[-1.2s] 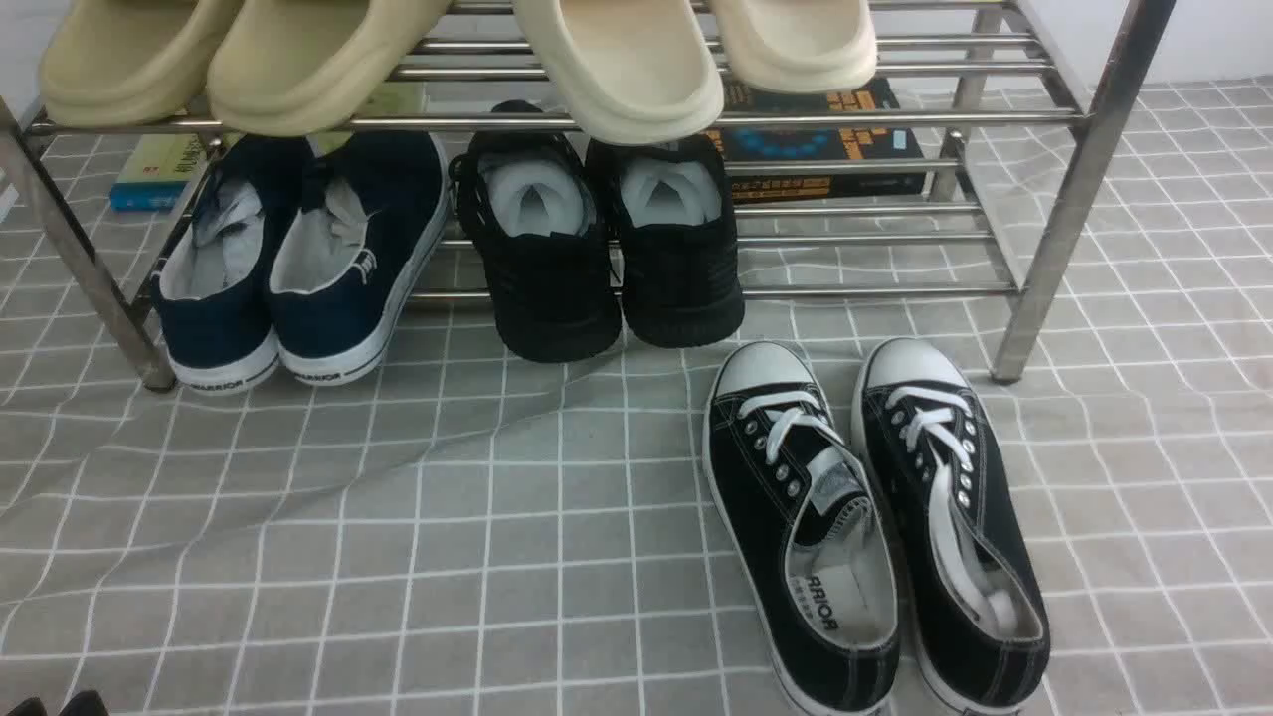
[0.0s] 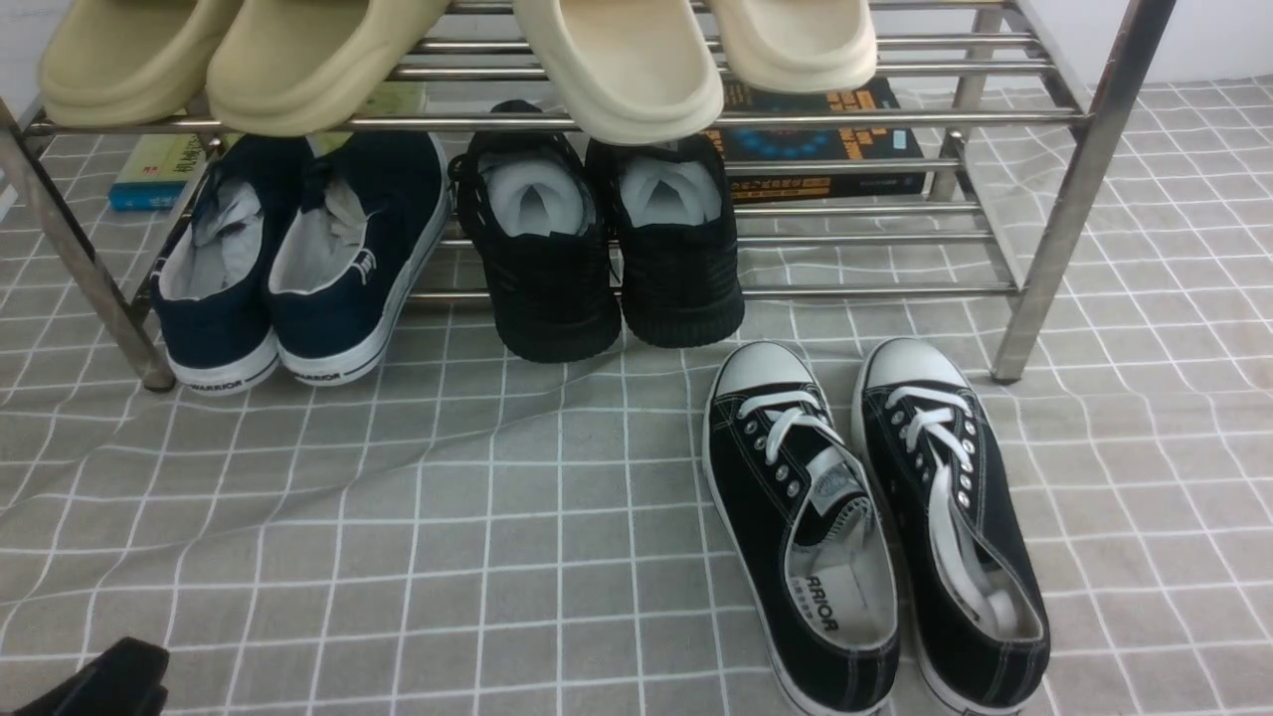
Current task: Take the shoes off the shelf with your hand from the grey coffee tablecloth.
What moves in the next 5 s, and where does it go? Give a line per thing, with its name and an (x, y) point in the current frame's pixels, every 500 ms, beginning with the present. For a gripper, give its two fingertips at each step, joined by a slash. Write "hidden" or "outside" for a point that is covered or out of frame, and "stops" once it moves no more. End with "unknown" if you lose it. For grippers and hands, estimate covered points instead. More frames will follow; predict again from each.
navy slip-on shoe: (229, 261) (229, 261) (229, 261) (219, 272) (172, 329) (125, 386) (107, 542) (123, 548) stops
navy slip-on shoe: (356, 251) (356, 251) (356, 251) (356, 251) (356, 251) (356, 251) (356, 251) (356, 251) (356, 251) (328, 309) (289, 388)
robot's left gripper: (147, 695)/(147, 662) (175, 666)/(176, 665) (134, 438)/(184, 383) (78, 291)/(136, 241) (145, 337)/(184, 301) (41, 403)/(49, 398) (15, 610)/(24, 605) outside/(26, 502) (186, 289)/(260, 256) (270, 320)/(312, 301) (180, 387)/(186, 385)

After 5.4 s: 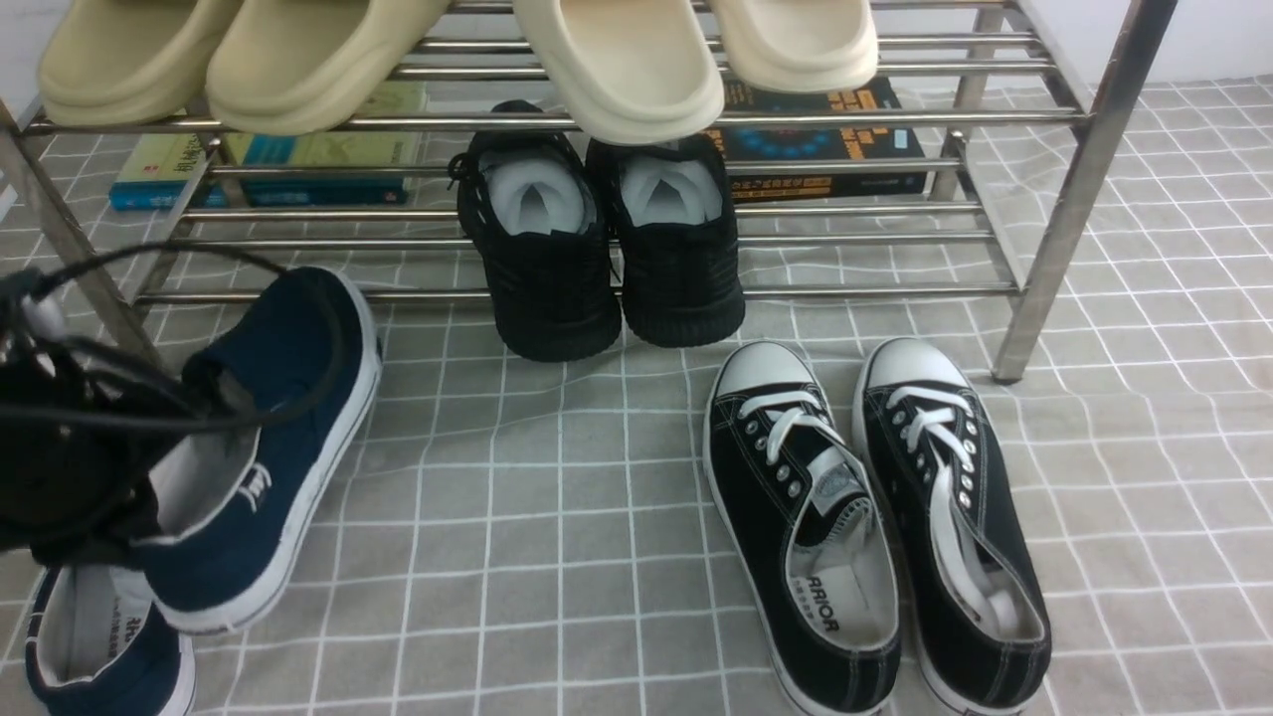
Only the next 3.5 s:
navy slip-on shoe: (259, 452) (265, 525) (267, 540) stops
robot's left gripper: (145, 552)/(152, 549) (165, 620)/(174, 614) (111, 590)/(180, 553) (109, 680)/(109, 680) (86, 649)/(87, 649) (62, 705)/(64, 704) outside outside

